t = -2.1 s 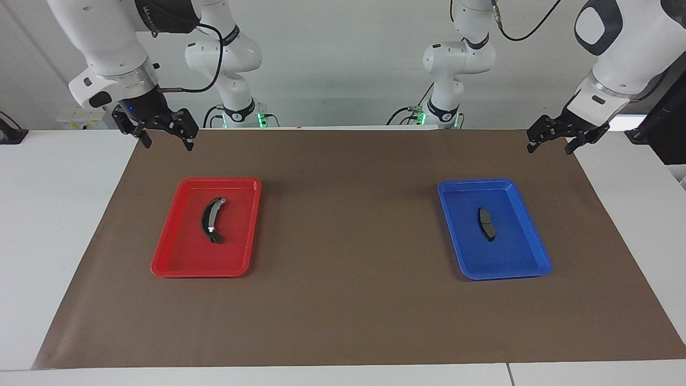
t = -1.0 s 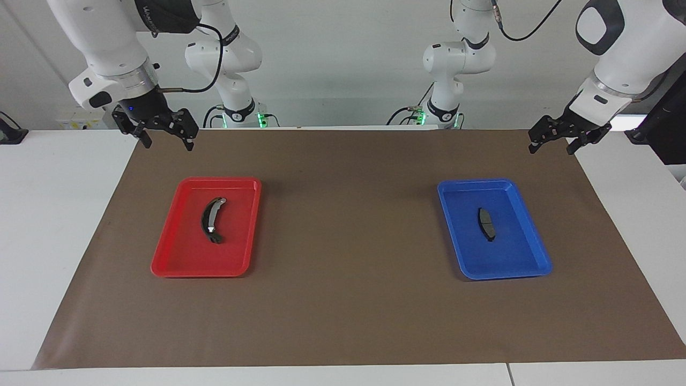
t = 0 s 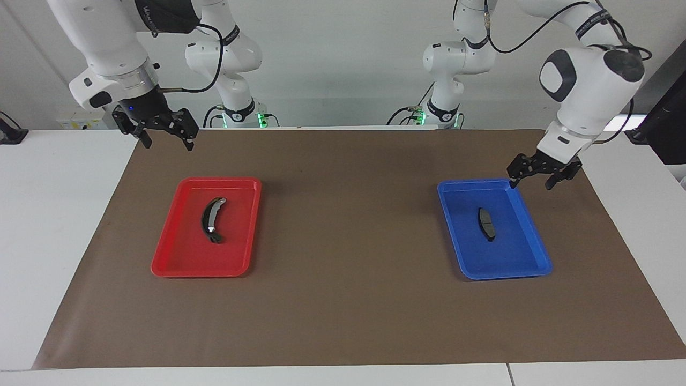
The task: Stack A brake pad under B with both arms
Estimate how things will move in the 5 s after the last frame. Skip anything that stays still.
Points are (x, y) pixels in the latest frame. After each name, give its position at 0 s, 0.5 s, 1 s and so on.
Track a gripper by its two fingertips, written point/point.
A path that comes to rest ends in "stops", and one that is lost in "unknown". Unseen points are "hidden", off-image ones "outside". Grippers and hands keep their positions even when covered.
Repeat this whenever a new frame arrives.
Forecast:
small dark brake pad: (487, 224) (487, 224) (487, 224) (487, 224) (487, 224) (486, 224) (460, 227) (407, 236) (380, 238) (371, 236) (371, 236)
left gripper: (147, 147)/(190, 149) (147, 147)/(190, 149) (147, 147)/(190, 149) (147, 147)/(190, 149) (147, 147)/(190, 149) (147, 148)/(190, 150) (155, 164)/(195, 166) (176, 200)/(212, 201) (186, 217)/(218, 216) (191, 222)/(218, 222) (204, 226)/(216, 225)
right gripper: (512, 187)/(549, 189) (487, 205)/(521, 207) (481, 213)/(511, 215) (475, 222)/(502, 224) (477, 226)/(497, 227) (480, 226)/(492, 227) (455, 227)/(467, 228) (402, 236)/(414, 237) (373, 236)/(391, 237) (363, 230)/(393, 231) (443, 219)/(476, 218)

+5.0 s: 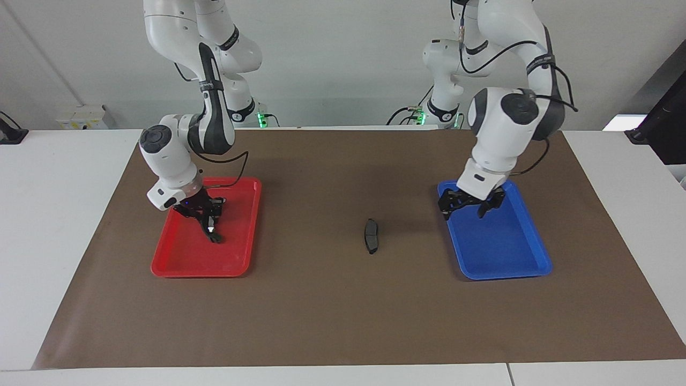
long curved brake pad: (213, 220) (218, 219) (257, 218) (306, 219) (339, 224) (362, 227) (367, 230) stops
left gripper: (205, 226)/(215, 225) (212, 225)/(222, 224) (252, 224)/(262, 223) (302, 226)/(312, 225) (335, 229)/(345, 228) (357, 232)/(366, 231) (361, 235)/(371, 234) stops
right gripper: (447, 219)/(480, 218) (505, 188)/(540, 189) (525, 163)/(563, 166) (529, 156)/(566, 158) (529, 156)/(567, 158) (538, 153)/(575, 155) stops

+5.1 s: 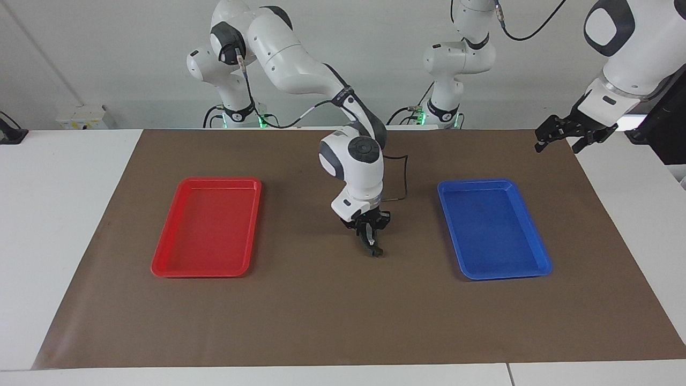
left gripper: (364, 239)/(374, 238) (358, 237)/(376, 236) (340, 232)/(374, 234) (264, 227)/(302, 233) (186, 197)/(226, 205) (148, 164)/(188, 170) (144, 148)/(184, 153) (142, 148)/(183, 152) stops

